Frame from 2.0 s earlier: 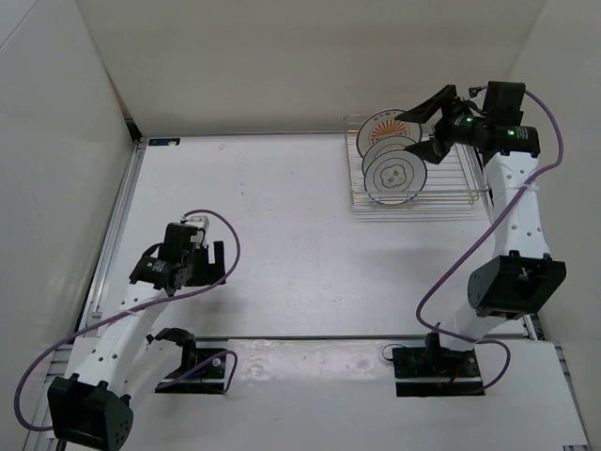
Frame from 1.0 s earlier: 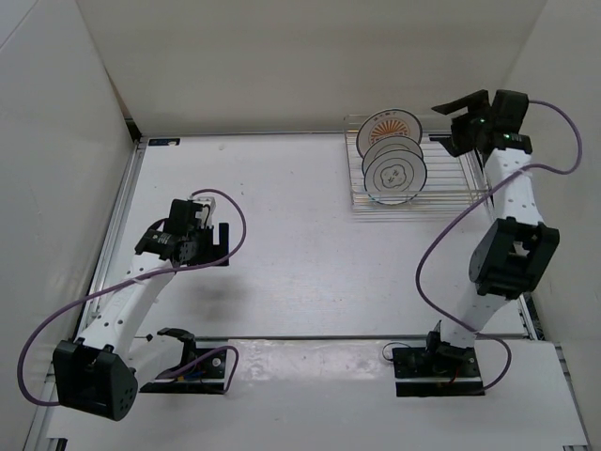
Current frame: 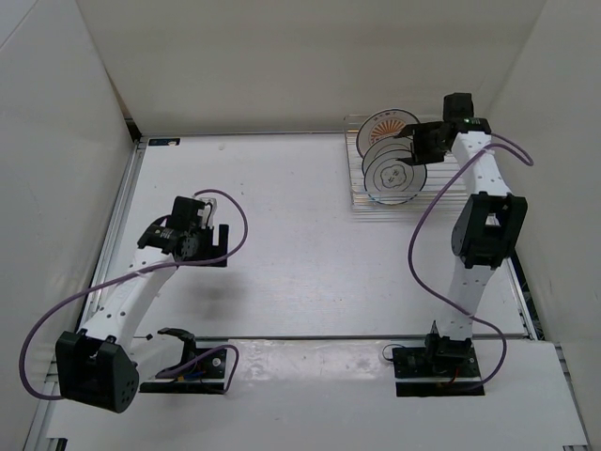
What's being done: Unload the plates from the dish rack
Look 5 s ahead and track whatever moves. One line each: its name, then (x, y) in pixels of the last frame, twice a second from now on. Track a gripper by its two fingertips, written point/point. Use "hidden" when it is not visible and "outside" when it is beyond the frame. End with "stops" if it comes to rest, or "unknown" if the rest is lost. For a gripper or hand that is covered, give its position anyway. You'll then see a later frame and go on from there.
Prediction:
white plate with dark rim: (395, 178) (395, 178) (395, 177) (394, 177) (398, 160) (401, 140) (404, 189) (413, 250) (426, 276) (423, 286) (417, 287)
robot's left gripper: (192, 260)/(224, 262) (190, 259)/(222, 261) (189, 258)/(221, 260) (189, 259)/(221, 261) (189, 259)/(221, 261) (194, 260)/(226, 262) (200, 265)/(231, 270) (202, 269)/(233, 276) (199, 270)/(230, 279) stops
robot's right gripper: (397, 140)/(399, 160) (394, 152)/(395, 168) (391, 157)/(392, 164) (390, 162)/(390, 164) (399, 149)/(399, 150) (409, 125)/(409, 125) (407, 178)/(407, 178) (411, 248)/(411, 248) (410, 277)/(412, 278) (394, 276)/(398, 277) (388, 268)/(392, 270)

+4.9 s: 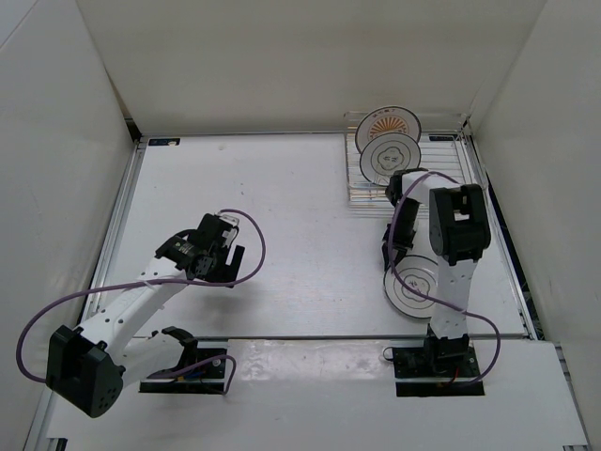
white plate with dark rim: (391, 160) (391, 157) (391, 157) (391, 157) (390, 157) (388, 155) (387, 156) (390, 144) (416, 107) (424, 205) (436, 262)
robot's right gripper: (388, 271)/(392, 272) (388, 242)/(392, 244) (382, 164)/(395, 180) (394, 112)/(401, 138) (400, 127)/(402, 151) (396, 133)/(395, 147) (393, 142)/(393, 144) (401, 137)/(401, 137) (424, 99)/(424, 99) (430, 195)/(430, 195) (431, 253)/(431, 253)

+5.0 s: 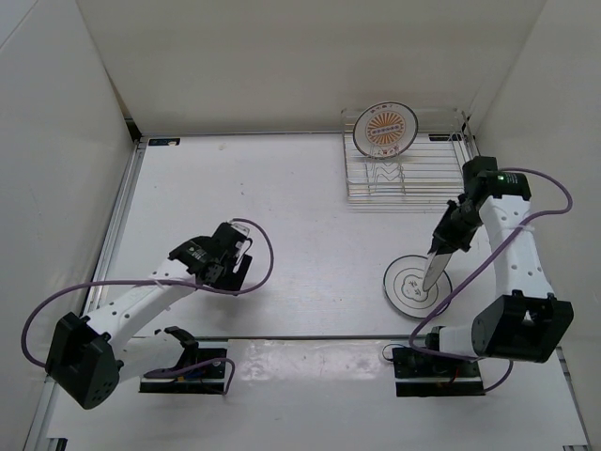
white plate with dark rim: (417, 287) (421, 283) (432, 279) (431, 285) stops
white plate with dark rim: (437, 264) (438, 277) (437, 279) (435, 274) (430, 281) stops
robot's left gripper: (201, 274)/(231, 286) (200, 276)/(230, 289) (199, 277)/(228, 290) (198, 276)/(228, 289) (197, 277)/(226, 290) (197, 277)/(226, 291) (195, 277)/(224, 291) (192, 274)/(221, 289) (190, 269)/(219, 284) (190, 265)/(219, 280) (190, 265)/(219, 279)
robot's right gripper: (432, 254)/(432, 254) (429, 263)/(429, 263) (419, 274)/(421, 275) (407, 266)/(416, 269) (404, 259)/(419, 264) (400, 267)/(400, 267) (373, 181)/(387, 193) (388, 105)/(387, 132) (394, 96)/(388, 122) (393, 102)/(388, 120) (394, 112)/(392, 120)

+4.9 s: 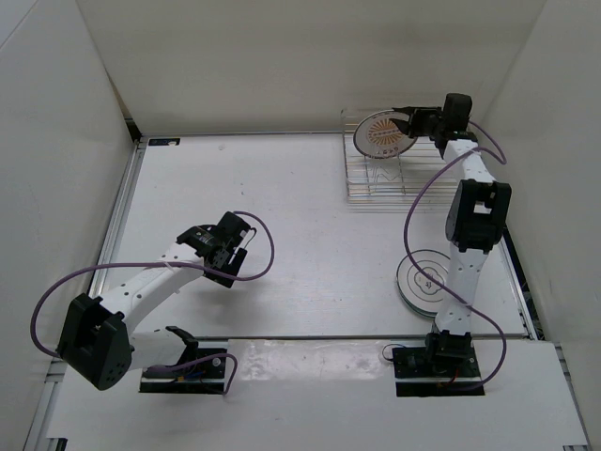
plate with orange sunburst: (386, 133) (385, 140) (388, 142) (390, 99) (374, 125) (360, 161) (345, 176) (339, 182) (309, 184) (292, 233) (291, 257)
robot's left gripper: (190, 265)/(219, 279) (190, 265)/(219, 278) (191, 265)/(220, 278) (192, 265)/(221, 278) (207, 229)/(238, 242) (268, 173)/(295, 192) (308, 194)/(325, 221) (310, 191)/(314, 196) (291, 195)/(293, 196) (270, 245)/(271, 244) (271, 271)/(272, 270)
robot's right gripper: (394, 110)/(392, 119) (394, 127)/(394, 127) (396, 128)/(396, 128) (404, 87)/(404, 87) (394, 111)/(394, 111) (381, 145)/(381, 145) (365, 154)/(365, 154) (355, 156)/(355, 156) (367, 130)/(363, 153) (404, 75)/(400, 101) (410, 100)/(407, 128)

